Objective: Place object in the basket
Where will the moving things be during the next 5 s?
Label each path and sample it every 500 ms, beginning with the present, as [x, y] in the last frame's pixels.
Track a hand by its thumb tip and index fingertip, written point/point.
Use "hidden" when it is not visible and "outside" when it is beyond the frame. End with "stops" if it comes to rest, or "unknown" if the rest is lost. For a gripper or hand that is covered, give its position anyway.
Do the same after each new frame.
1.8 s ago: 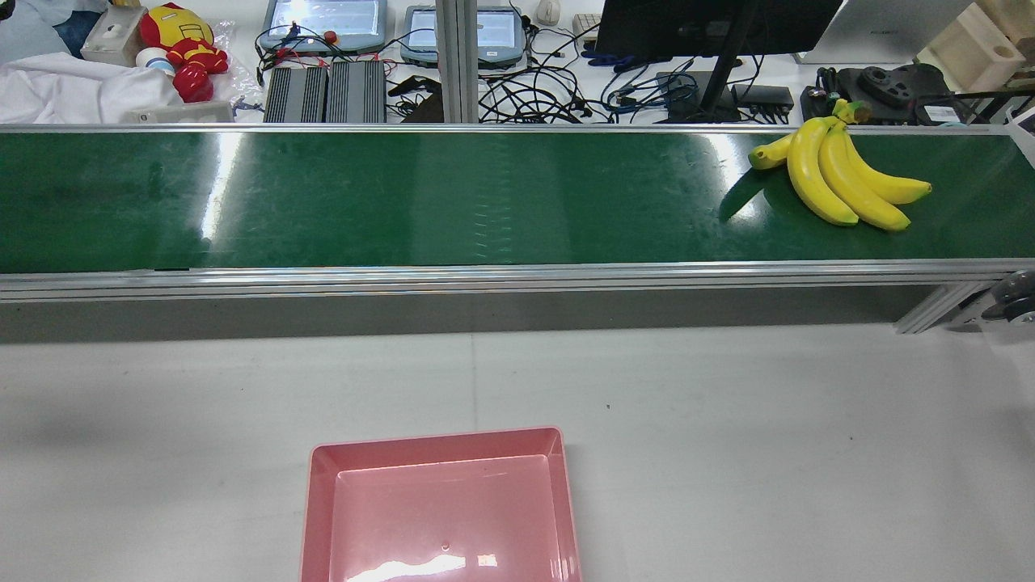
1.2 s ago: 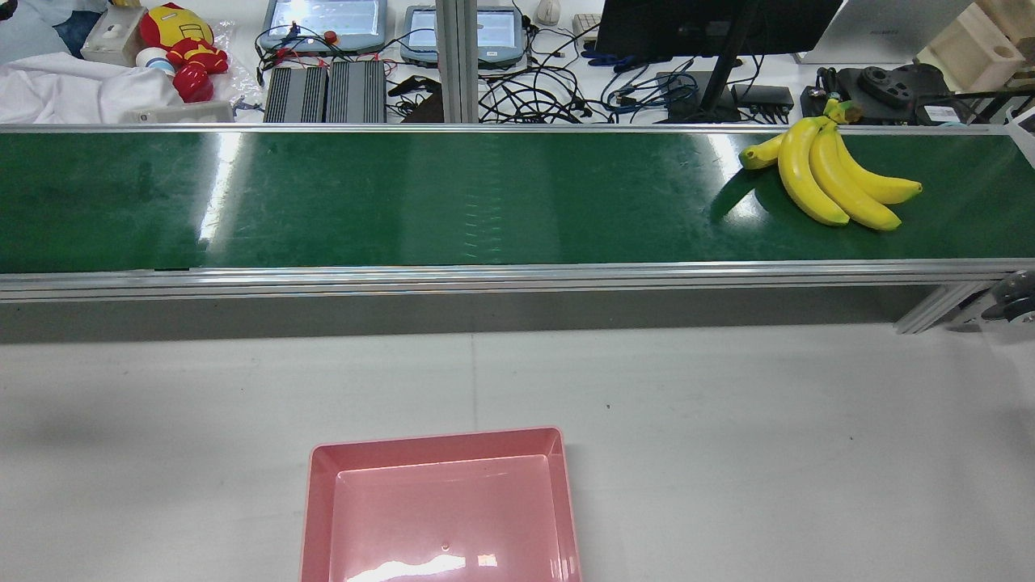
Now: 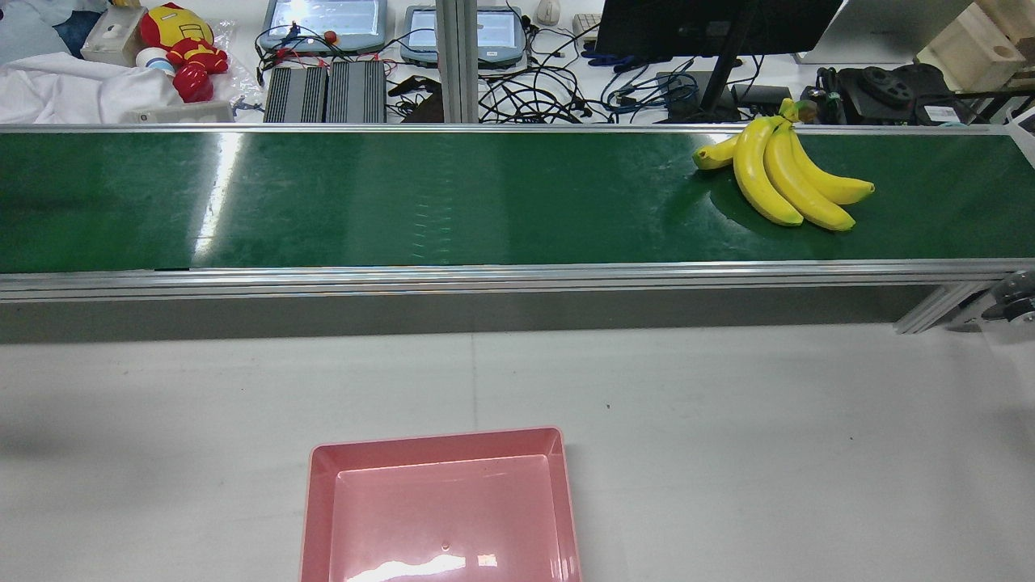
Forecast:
bunch of yellow bananas: [784, 168] [762, 168] [742, 168] [722, 168] [702, 168] [683, 168] [665, 168] [648, 168] [630, 168] [609, 168] [589, 168]

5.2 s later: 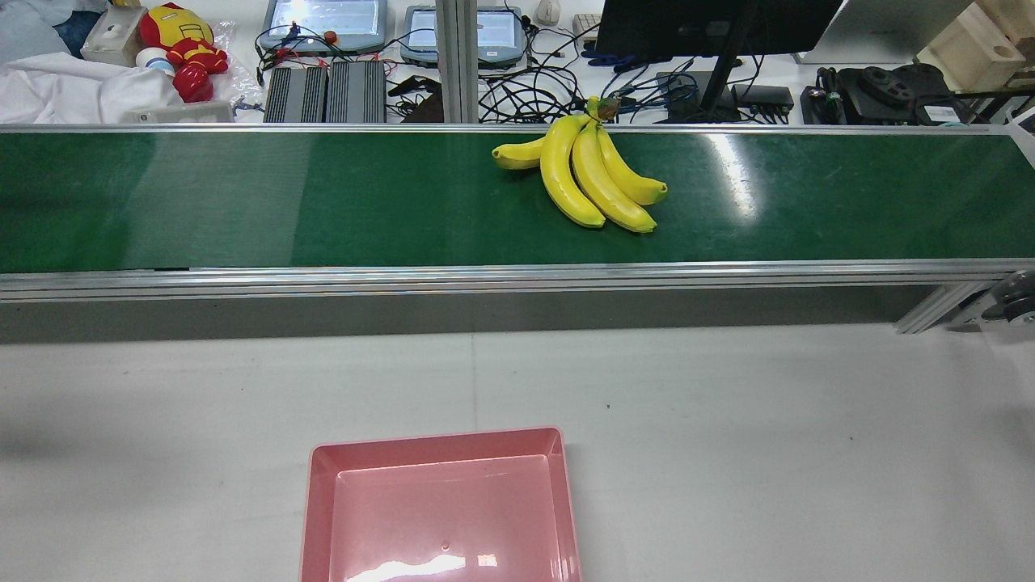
bunch of yellow bananas: [582, 168] [564, 168] [544, 168] [524, 168] [504, 168] [489, 168] [472, 168] [450, 168] [424, 168] [404, 168] [385, 168]
white and black robot hand: outside outside outside outside outside outside outside [63, 94]/[82, 24] [184, 102]/[179, 13] [258, 143]/[258, 32] [298, 160]/[295, 56]

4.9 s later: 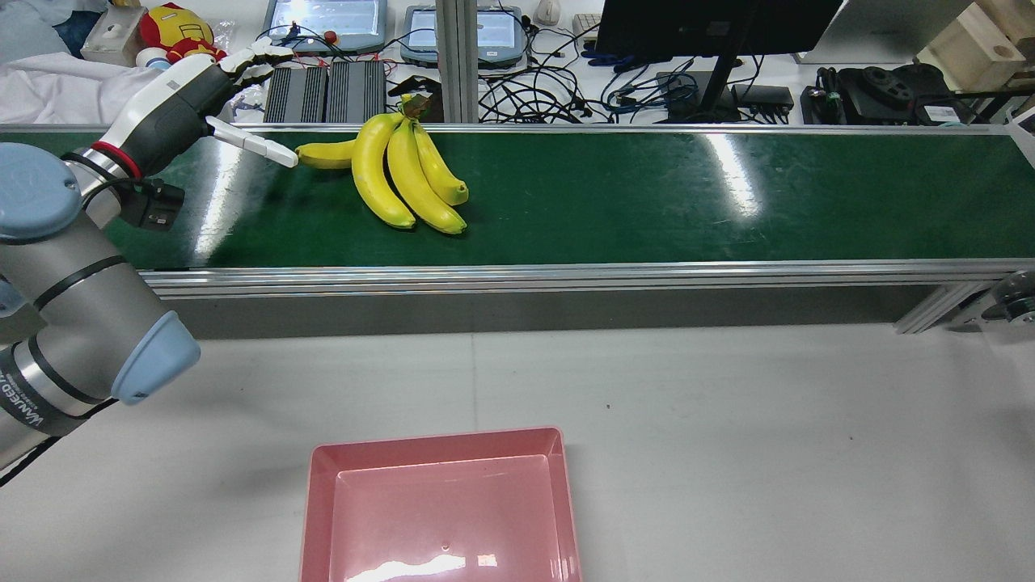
bunch of yellow bananas: [388, 168] [375, 168] [349, 168] [332, 168] [314, 168] [296, 168] [278, 170] [268, 160] [224, 124] [194, 116] [175, 246]
white and black robot hand: [294, 160]/[293, 55] [307, 158]/[302, 58] [332, 173]/[328, 76] [330, 175]/[326, 80] [328, 177]/[324, 84] [327, 179]/[322, 87] [323, 184]/[302, 107] [298, 155]/[302, 100] [261, 119]/[265, 57] [231, 107]/[241, 45] [222, 226]/[247, 175]

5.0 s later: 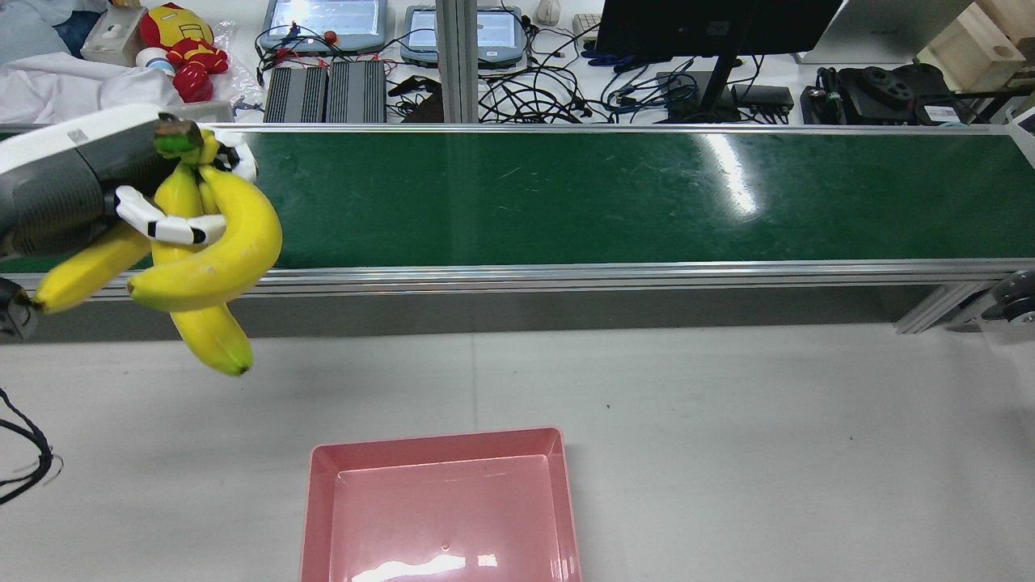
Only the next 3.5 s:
bunch of yellow bananas: [175, 246] [306, 508] [344, 550] [378, 567] [437, 551] [466, 543] stops
white and black robot hand: [222, 226]/[247, 175] [356, 493]/[377, 427] [364, 552]/[406, 486] [370, 571]/[424, 501] [375, 529]/[437, 444] [359, 491]/[433, 405] [315, 451]/[400, 390] [288, 428]/[377, 385]

